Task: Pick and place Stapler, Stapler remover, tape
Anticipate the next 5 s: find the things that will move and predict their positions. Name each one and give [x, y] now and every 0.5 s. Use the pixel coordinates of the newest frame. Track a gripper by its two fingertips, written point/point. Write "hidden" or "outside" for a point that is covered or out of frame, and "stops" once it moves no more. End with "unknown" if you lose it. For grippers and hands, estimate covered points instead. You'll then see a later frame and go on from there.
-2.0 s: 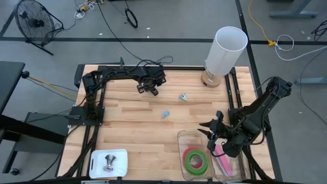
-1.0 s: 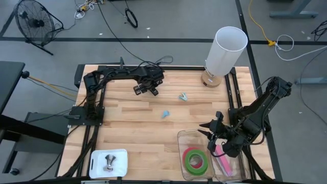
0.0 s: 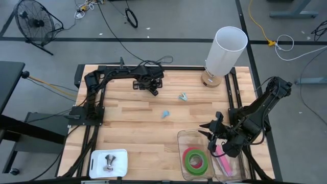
black stapler: [150, 88] [148, 92] [148, 92] [148, 91] [149, 91] [149, 90] [149, 90] [155, 94] [164, 101] [175, 119] [179, 137]
robot's left gripper: [146, 91]/[152, 91] [144, 94]/[151, 93] [145, 93]/[151, 91] [147, 96]/[152, 92] [149, 96]/[154, 93] [147, 95]/[152, 94] [147, 94]/[151, 93] [148, 93]/[152, 94] [157, 98]/[160, 100] [173, 115]/[174, 120] [170, 137]/[170, 143]
robot's right gripper: [198, 131]/[200, 126] [198, 131]/[199, 126] [198, 130]/[200, 126] [198, 131]/[200, 126] [198, 131]/[200, 126] [198, 132]/[200, 127] [198, 132]/[200, 127] [198, 131]/[200, 127] [198, 131]/[200, 127] [192, 128]/[194, 124] [186, 128]/[188, 121]

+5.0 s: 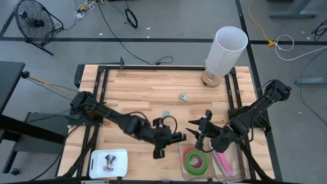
black stapler: [179, 137] [177, 133] [178, 136] [179, 136] [179, 136] [179, 136] [179, 137] [183, 140] [196, 143] [215, 139] [226, 139]
robot's left gripper: [170, 137]/[170, 143] [167, 135]/[168, 141] [168, 136]/[168, 141] [169, 136]/[170, 141] [169, 137]/[169, 142] [168, 136]/[169, 142] [168, 136]/[169, 142] [167, 136]/[168, 144] [162, 138]/[163, 146] stops
robot's right gripper: [186, 128]/[188, 121] [180, 136]/[182, 126] [179, 135]/[180, 125] [172, 141]/[172, 130] [172, 139]/[172, 136] [172, 139]/[172, 137] [173, 139]/[173, 137] [178, 140]/[177, 138] [205, 144]/[204, 142] [222, 137]/[223, 136] [227, 138]/[228, 137]

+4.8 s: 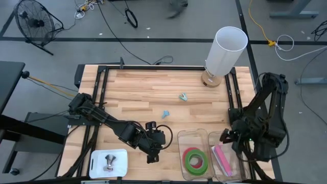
black stapler: [226, 136] [226, 141] [224, 144] [223, 145] [222, 142] [222, 142] [221, 145] [221, 147] stops
robot's left gripper: [162, 139]/[163, 147] [162, 138]/[163, 146] [163, 137]/[164, 145] [163, 137]/[164, 145] [164, 136]/[164, 145] [164, 136]/[165, 144] [164, 135]/[165, 143] [162, 126]/[163, 134] [154, 117]/[156, 124] [150, 126]/[152, 133] [150, 128]/[152, 135]
robot's right gripper: [227, 135]/[227, 134] [227, 140]/[228, 139] [223, 145]/[225, 143] [221, 149]/[227, 142] [224, 147]/[229, 142] [227, 141]/[231, 137] [214, 144]/[216, 138] [207, 123]/[211, 119] [191, 106]/[194, 102] [183, 98]/[187, 95] [181, 101]/[186, 96]

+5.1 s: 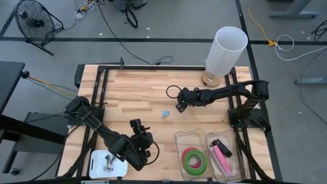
teal staple remover: hidden hidden hidden [181, 99] hidden hidden hidden hidden [185, 112] [194, 127] [198, 133]
robot's left gripper: [150, 128]/[152, 135] [150, 128]/[152, 136] [150, 129]/[153, 136] [151, 129]/[153, 136] [151, 129]/[153, 136] [151, 129]/[153, 136] [151, 129]/[153, 136] [153, 129]/[156, 136] [158, 122]/[160, 129] [186, 125]/[187, 134] [192, 124]/[193, 133]
robot's right gripper: [181, 101]/[186, 97] [180, 100]/[185, 97] [182, 101]/[182, 101] [183, 100]/[183, 100] [180, 100]/[185, 96] [178, 103]/[185, 98] [180, 102]/[182, 100] [180, 104]/[181, 103] [183, 114]/[183, 112] [191, 129]/[191, 127] [196, 136]/[196, 133]

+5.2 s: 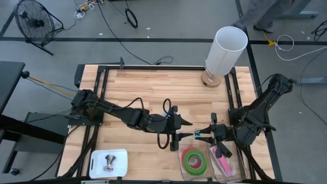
teal staple remover: [198, 134] [196, 134] [195, 134] [194, 134] [193, 133] [190, 133] [182, 135] hidden hidden hidden hidden
robot's left gripper: [192, 125]/[193, 134] [193, 128]/[193, 137] [192, 129]/[192, 138] [192, 130]/[192, 139] [192, 129]/[192, 138] [192, 132]/[192, 135] [188, 132]/[188, 136] [170, 143]/[170, 147] [132, 157]/[133, 160] [104, 161]/[107, 163] [106, 157]/[109, 160]
robot's right gripper: [195, 138]/[195, 134] [194, 137]/[193, 134] [195, 136]/[194, 133] [193, 137]/[193, 133] [190, 135]/[190, 132] [189, 136]/[189, 133] [191, 143]/[189, 133] [193, 140]/[192, 132] [194, 138]/[194, 131] stops

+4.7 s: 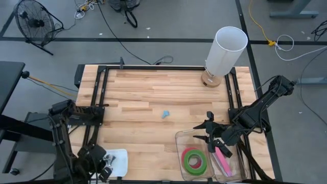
robot's left gripper: [104, 158]/[107, 161] [109, 157]/[111, 160] [109, 156]/[115, 162] [114, 149]/[123, 158] [137, 121]/[145, 130] [158, 105]/[164, 114] [160, 105]/[166, 113] [162, 108]/[168, 116] [164, 110]/[169, 117] [166, 113]/[168, 116] [148, 121]/[150, 125]

